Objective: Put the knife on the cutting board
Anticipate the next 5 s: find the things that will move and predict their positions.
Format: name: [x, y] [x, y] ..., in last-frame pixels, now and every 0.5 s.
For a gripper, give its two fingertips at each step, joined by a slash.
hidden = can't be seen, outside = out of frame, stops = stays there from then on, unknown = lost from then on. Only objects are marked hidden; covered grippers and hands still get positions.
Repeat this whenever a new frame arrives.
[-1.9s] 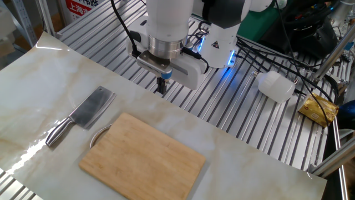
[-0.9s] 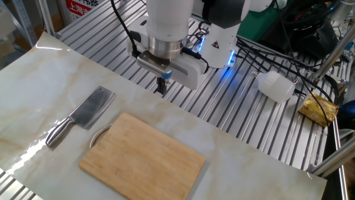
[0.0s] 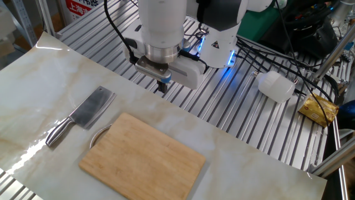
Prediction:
gripper: [162, 91]/[162, 91] [161, 91]/[161, 91] [157, 94]/[157, 94] [153, 95]/[153, 95] [152, 96]/[152, 96] [150, 96]/[150, 96] [147, 97]/[147, 97] [136, 99]/[136, 99] [125, 98]/[125, 98] [116, 99]/[116, 99] [116, 99]/[116, 99]

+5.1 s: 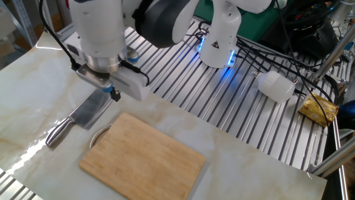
gripper: [116, 99]/[116, 99] [117, 99]/[117, 99] [116, 100]/[116, 100] [116, 100]/[116, 100] [109, 102]/[109, 102] [99, 114]/[99, 114] [84, 124]/[84, 124] [76, 127]/[76, 127] [76, 127]/[76, 127] [72, 123]/[72, 123] [69, 118]/[69, 118]

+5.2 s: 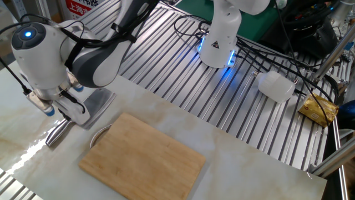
gripper: [69, 119]/[69, 119] [73, 123]/[73, 123] [67, 123]/[67, 123] [56, 117]/[56, 117] [60, 119]/[60, 119] [63, 120]/[63, 120] stops

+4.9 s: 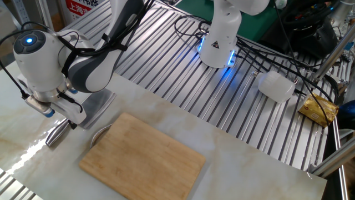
gripper: [64, 121]/[64, 121] [54, 116]/[74, 127] [54, 116]/[74, 128] [55, 116]/[73, 128] [55, 117]/[73, 130] [55, 119]/[74, 132] [53, 121]/[72, 133] [54, 121]/[73, 133] stops

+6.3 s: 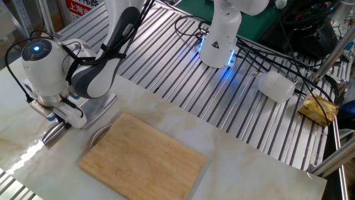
steel cleaver knife: [85, 113] [88, 114] [93, 115] [95, 114] [95, 114] [99, 116] [103, 119] [107, 125] [112, 130] [114, 138] [115, 143]
gripper: [60, 121]/[71, 129] [67, 123]/[71, 126] [71, 122]/[75, 125] [72, 120]/[76, 123] [73, 120]/[77, 123] [76, 119]/[80, 123] [81, 120]/[84, 124] [84, 123]/[87, 127] [88, 131]/[91, 135] [92, 142]/[95, 147] [91, 149]/[94, 154]

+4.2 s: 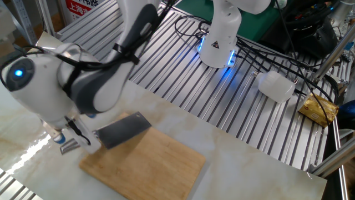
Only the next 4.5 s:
steel cleaver knife: [113, 133] [115, 142] [115, 143] [116, 142] [117, 141] [118, 140] [117, 138] [126, 144] [140, 154] [141, 155]
gripper: [89, 133]/[92, 138] [91, 147]/[94, 151] [91, 148]/[94, 152] [92, 146]/[95, 151] [93, 142]/[95, 147] [93, 142]/[96, 147] [92, 143]/[96, 147] [103, 148]/[106, 152] [114, 155]/[116, 160] [116, 155]/[118, 161]

